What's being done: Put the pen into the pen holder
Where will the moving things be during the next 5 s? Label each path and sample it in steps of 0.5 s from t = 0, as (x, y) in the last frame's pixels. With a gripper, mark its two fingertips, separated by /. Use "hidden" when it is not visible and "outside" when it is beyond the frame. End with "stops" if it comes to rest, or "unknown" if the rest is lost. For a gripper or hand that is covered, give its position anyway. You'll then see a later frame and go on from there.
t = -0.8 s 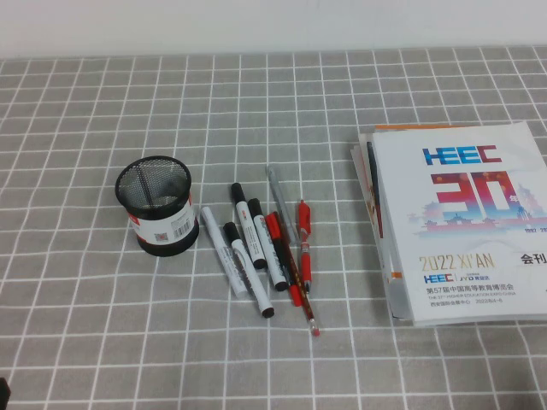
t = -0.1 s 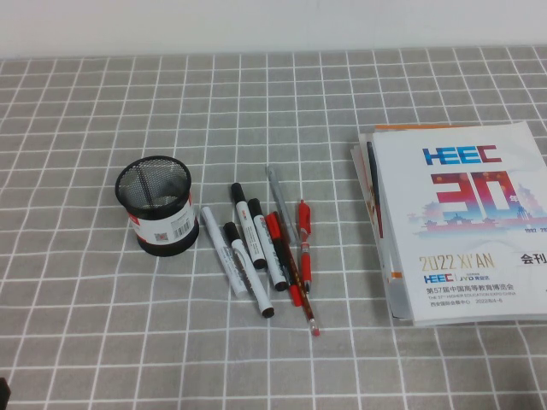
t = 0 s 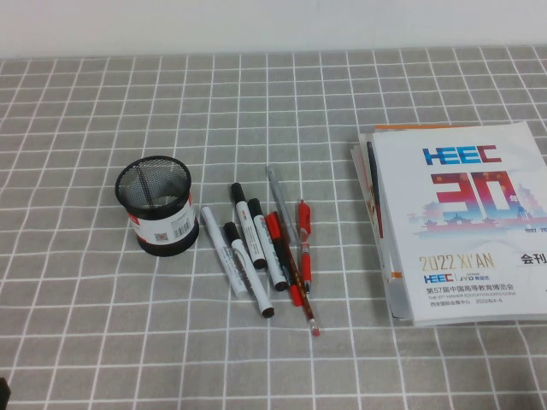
red retractable pen: (305, 246) (305, 246) (305, 246) (305, 246) (305, 246) (305, 246) (305, 246) (305, 246) (305, 246) (306, 228) (273, 166)
robot's right gripper: outside outside outside outside outside (526, 290)/(526, 290) (378, 265)/(378, 265) (298, 229)/(317, 226) (300, 249)/(320, 245) (307, 254)/(313, 253) (283, 135)/(289, 134)

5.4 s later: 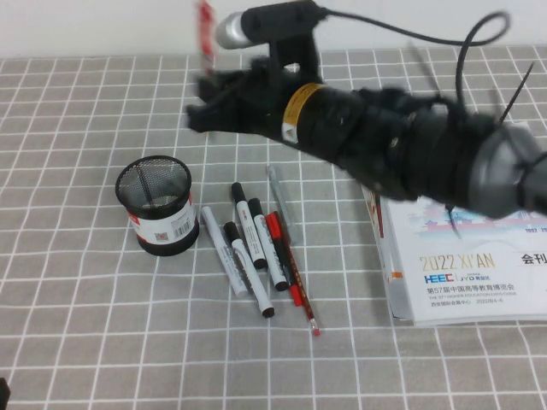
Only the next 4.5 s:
red retractable pen: (208, 67) (150, 102) (137, 167) (144, 189) (148, 184) stops
robot's right gripper: (197, 79)/(204, 78) (146, 113)/(151, 110) (138, 140)/(162, 131) (157, 65)/(158, 64) (343, 115)/(343, 115) (504, 199)/(504, 199) outside outside outside outside

